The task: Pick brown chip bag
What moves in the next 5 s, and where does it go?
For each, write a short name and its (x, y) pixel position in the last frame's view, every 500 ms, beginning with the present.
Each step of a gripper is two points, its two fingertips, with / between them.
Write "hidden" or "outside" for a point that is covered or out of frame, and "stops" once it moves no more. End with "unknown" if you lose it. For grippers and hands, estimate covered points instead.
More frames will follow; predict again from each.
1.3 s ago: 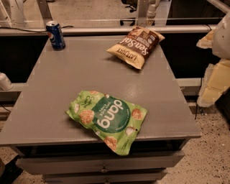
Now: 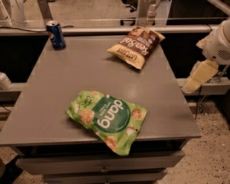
brown chip bag: (136, 47) (136, 47) (136, 47) (136, 47) (136, 47) (134, 43) (133, 41) (133, 40) (133, 39) (132, 37) (127, 35)
robot gripper: (185, 91)/(197, 45) (166, 75)/(182, 38) (147, 65)/(165, 35) (137, 62)/(156, 37) (130, 59)/(148, 38) (131, 56)/(144, 41) (132, 52)/(141, 43) (134, 48)/(138, 43) (134, 38)/(137, 38) (132, 28)/(135, 31) (128, 25)/(130, 29)

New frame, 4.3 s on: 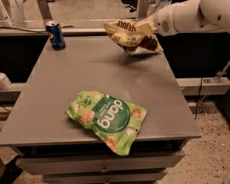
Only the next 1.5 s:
brown chip bag: (133, 38) (129, 36) (124, 33) (121, 32)
robot gripper: (134, 29)/(136, 32) (129, 26)/(132, 30) (125, 24)/(127, 27) (121, 22)/(124, 26)

